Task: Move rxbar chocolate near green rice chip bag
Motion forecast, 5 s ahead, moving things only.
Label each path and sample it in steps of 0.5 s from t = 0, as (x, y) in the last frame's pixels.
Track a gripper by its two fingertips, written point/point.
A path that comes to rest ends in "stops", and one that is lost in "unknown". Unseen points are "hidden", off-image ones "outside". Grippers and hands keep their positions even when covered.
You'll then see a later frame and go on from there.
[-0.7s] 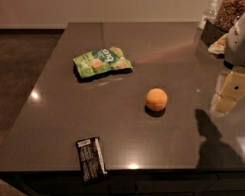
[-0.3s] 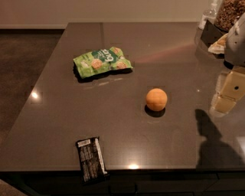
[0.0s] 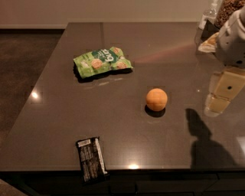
black rxbar chocolate bar: (91, 160) (91, 160) (91, 160) (91, 160) (91, 160) (91, 160) (91, 160) (91, 160) (93, 162) (93, 161) (89, 154)
robot gripper: (199, 49)/(210, 114) (167, 58)/(193, 124) (138, 72)/(178, 136) (113, 90)/(162, 149) (90, 110)/(146, 165) (69, 128)/(130, 177) (59, 137)/(121, 179) (61, 135)/(118, 171) (71, 140)/(112, 166) (81, 144)/(106, 159) (84, 136)/(102, 150)

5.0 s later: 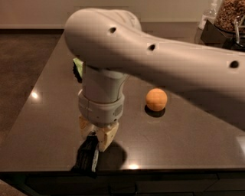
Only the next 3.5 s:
black rxbar chocolate bar: (89, 154) (95, 132) (100, 109) (102, 93) (103, 83) (104, 75) (105, 69) (106, 67)
robot gripper: (84, 136)/(102, 150) (95, 115)/(108, 129) (105, 93)/(113, 109) (109, 82)/(113, 95) (110, 75)/(113, 86) (111, 71)/(113, 79) (111, 67)/(113, 74) (112, 64)/(113, 71)

